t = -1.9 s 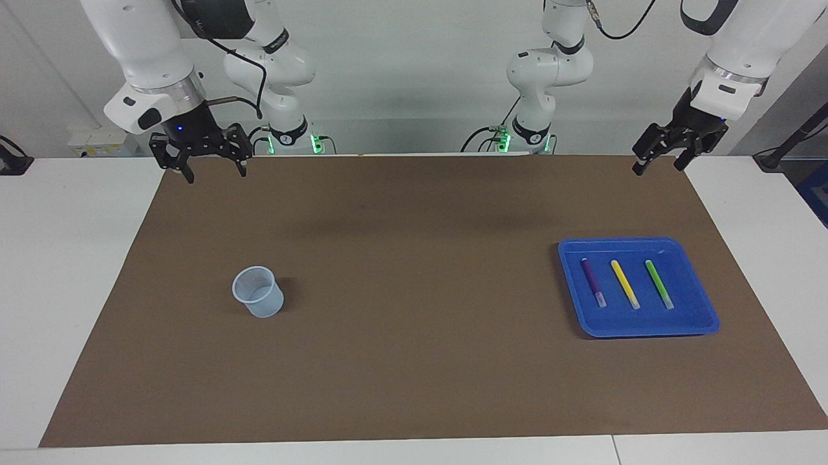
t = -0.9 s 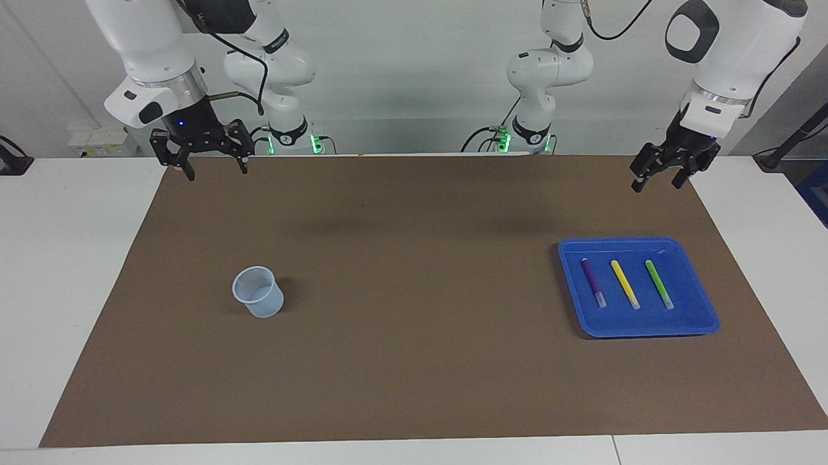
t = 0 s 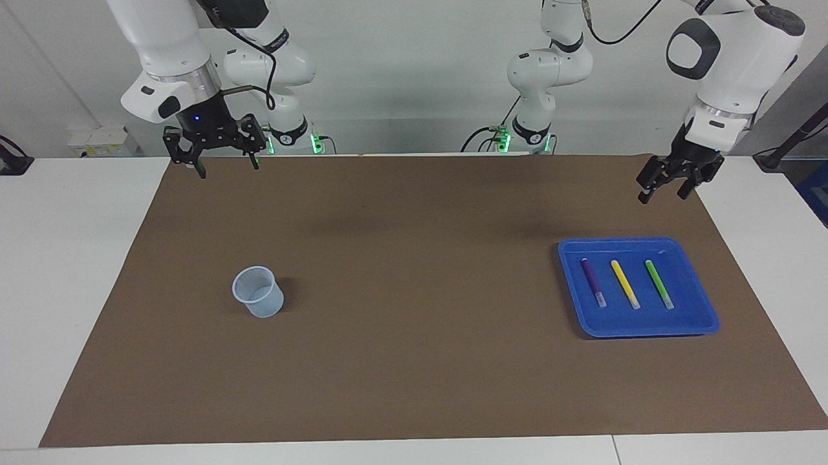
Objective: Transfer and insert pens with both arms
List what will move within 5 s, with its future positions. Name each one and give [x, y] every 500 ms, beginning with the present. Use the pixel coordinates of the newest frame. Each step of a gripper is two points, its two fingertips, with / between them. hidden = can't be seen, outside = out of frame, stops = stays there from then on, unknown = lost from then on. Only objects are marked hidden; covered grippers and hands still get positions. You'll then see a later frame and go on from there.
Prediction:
robot's left gripper: [645, 197]/[681, 192] [644, 221]/[679, 216] [642, 249]/[675, 243] [621, 273]/[654, 269] [603, 276]/[634, 272] [592, 282]/[618, 279] [588, 283]/[608, 281] [585, 285]/[603, 282] stops
robot's right gripper: [206, 174]/[254, 166] [223, 179]/[271, 168] [227, 184]/[274, 173] [233, 183]/[280, 173] [233, 184]/[280, 173] [235, 184]/[282, 173] [235, 184]/[282, 172] [228, 184]/[275, 173] stops

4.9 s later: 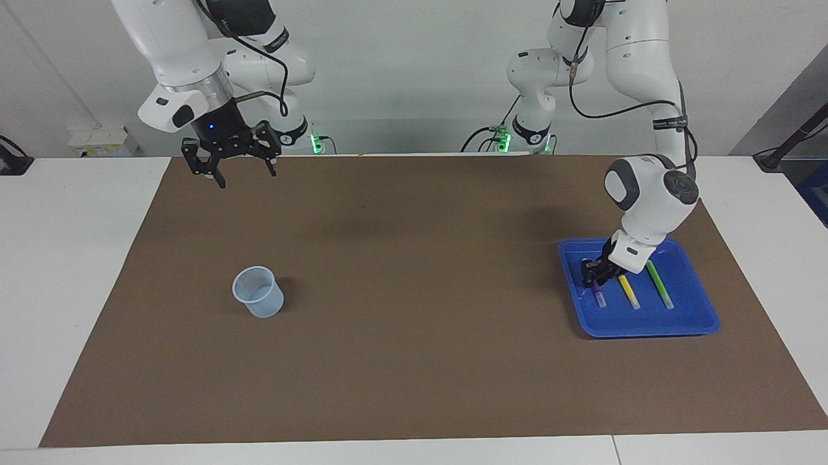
purple pen: [593, 283] [594, 283] [606, 271] [620, 235] [608, 193] [562, 181] [513, 186] [484, 185] [467, 182] [464, 179] [462, 179]
robot's left gripper: [585, 286]/[599, 284] [590, 286]/[596, 285] [602, 276]/[607, 275] [615, 244]/[621, 243] [614, 190]/[619, 189] [566, 185]/[569, 182] [513, 191]/[513, 187] [476, 194]/[475, 189] [467, 187]/[465, 182] [462, 184]/[461, 179] [460, 185]/[459, 180]
robot's right gripper: [225, 184]/[272, 173] [230, 184]/[277, 172] [238, 183]/[283, 171] [272, 173]/[312, 168] [304, 175]/[341, 171] [335, 166]/[368, 165] [382, 159]/[417, 153] [414, 163]/[449, 152] [423, 178]/[458, 166] [432, 174]/[465, 162] [437, 172]/[466, 163]

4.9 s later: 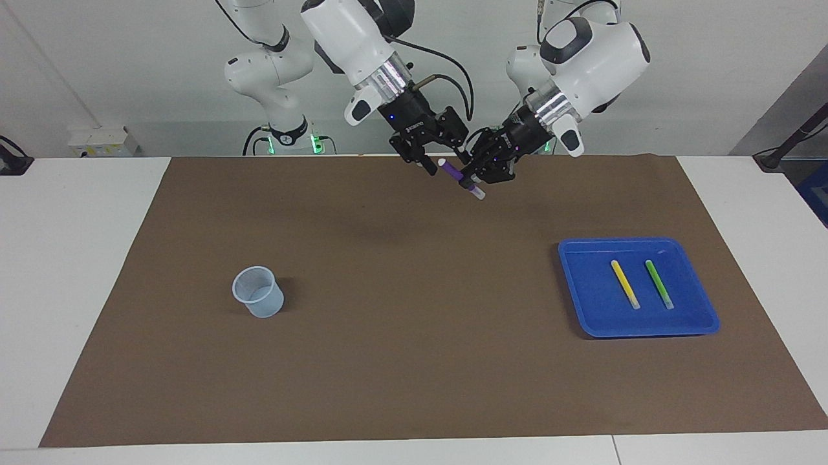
purple pen: [462, 178] [461, 180] [461, 181] [461, 181] [457, 181] [453, 182] [338, 202] [273, 216] [253, 237] [244, 254] [241, 263]
robot's left gripper: [461, 185]/[460, 180] [461, 187]/[459, 182] [461, 187]/[459, 182] [462, 188]/[461, 182] [463, 189]/[459, 180] [473, 196]/[463, 167] [500, 195]/[501, 168] [542, 193]/[554, 172] [546, 192]/[567, 178] [578, 196]/[606, 190] [596, 225]/[632, 221]
robot's right gripper: [436, 172]/[467, 162] [436, 173]/[464, 163] [443, 174]/[460, 167] [448, 174]/[454, 172] [447, 175]/[453, 172] [419, 183]/[426, 180] [330, 199]/[338, 196] [255, 219]/[263, 214] [246, 237]/[254, 233] [236, 254]/[244, 250] [234, 263]/[242, 259]

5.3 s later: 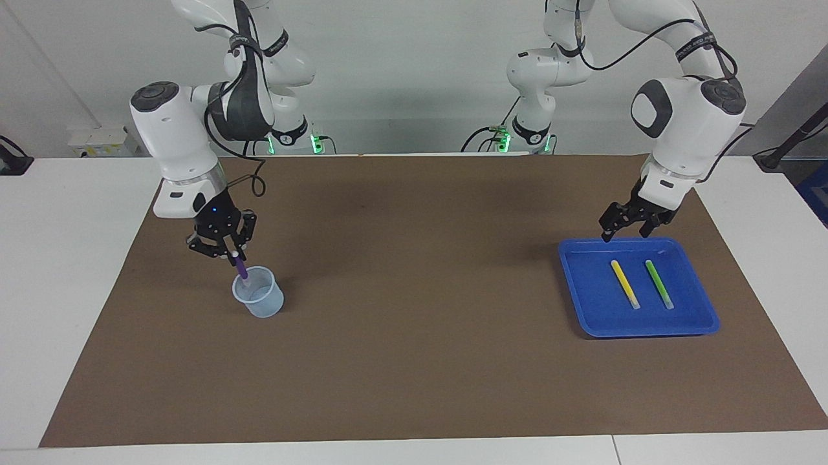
purple pen: [241, 267] [255, 293] stops
yellow pen: [625, 284] [625, 284] [625, 284] [625, 284] [625, 284] [625, 284] [625, 276] [608, 243] [582, 198] [571, 179] [553, 176]
robot's left gripper: [609, 245]/[644, 240] [623, 278]/[655, 272] [628, 289]/[650, 284] [621, 289]/[639, 284] [620, 290]/[633, 286] [623, 289]/[628, 288] [625, 283]/[630, 282] [607, 251]/[612, 249] [584, 189]/[589, 187] [571, 182]/[576, 179] [539, 183]/[543, 179]
robot's right gripper: [233, 264]/[245, 258] [223, 267]/[253, 252] [248, 250]/[287, 232] [274, 236]/[315, 217] [313, 222]/[351, 207] [348, 204]/[383, 194] [363, 196]/[395, 189] [374, 194]/[405, 187] stops

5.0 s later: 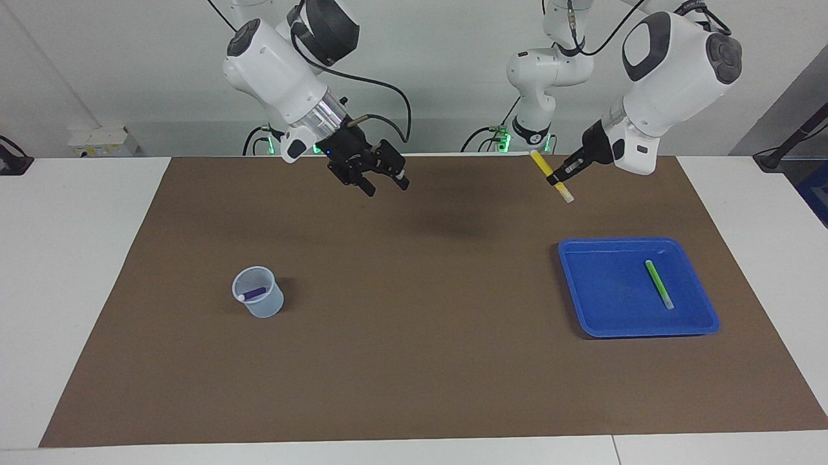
yellow pen: [552, 176] [456, 190] [446, 188] [443, 187] [443, 188] [445, 189] [447, 189] [446, 189] [400, 204] [315, 231] [249, 255]
robot's left gripper: [538, 183]/[541, 179] [465, 197]/[465, 192] [449, 195]/[448, 190] [444, 194]/[443, 189] [444, 194]/[443, 189] [446, 196]/[444, 190] [449, 197]/[448, 192] [450, 202]/[445, 182] [493, 202]/[487, 174] [520, 204]/[533, 182] [543, 206]/[567, 189]
robot's right gripper: [375, 193]/[406, 187] [380, 192]/[410, 186] [398, 186]/[425, 181] [422, 177]/[448, 171] [422, 179]/[445, 174] [427, 182]/[440, 180] [430, 184]/[436, 183] [431, 183]/[436, 182] [394, 198]/[401, 195] [303, 220]/[311, 216] [243, 246]/[251, 242]

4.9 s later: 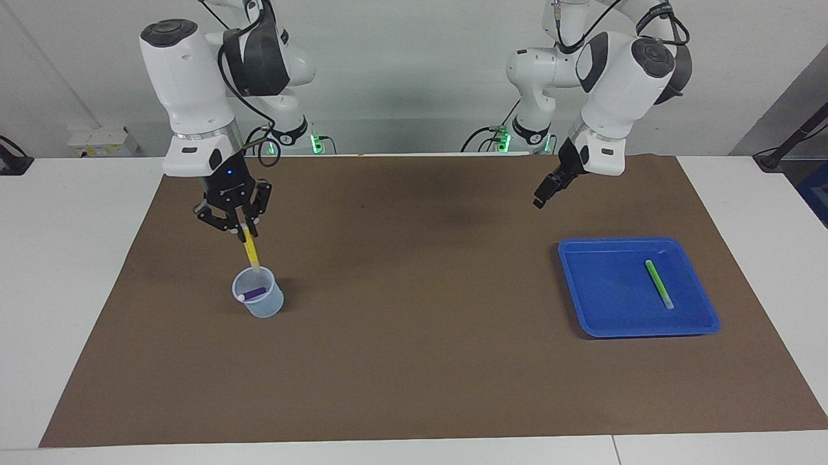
yellow pen: [251, 251] [243, 266] [245, 273] [266, 282] stops
robot's left gripper: [535, 206]/[556, 186] [580, 207]/[611, 198] [620, 229]/[657, 224] [634, 254]/[668, 248] [648, 272]/[681, 266] [652, 290]/[681, 286] [651, 294]/[677, 292] [654, 292]/[674, 290] [652, 292]/[670, 290] stops
robot's right gripper: [246, 238]/[254, 234] [235, 261]/[244, 257] [239, 267]/[247, 263] [236, 269]/[259, 258] [246, 261]/[288, 240] [290, 246]/[330, 226] [319, 233]/[358, 217] [339, 218]/[377, 207] [354, 211]/[391, 202] [359, 208]/[395, 200] [366, 204]/[401, 197]

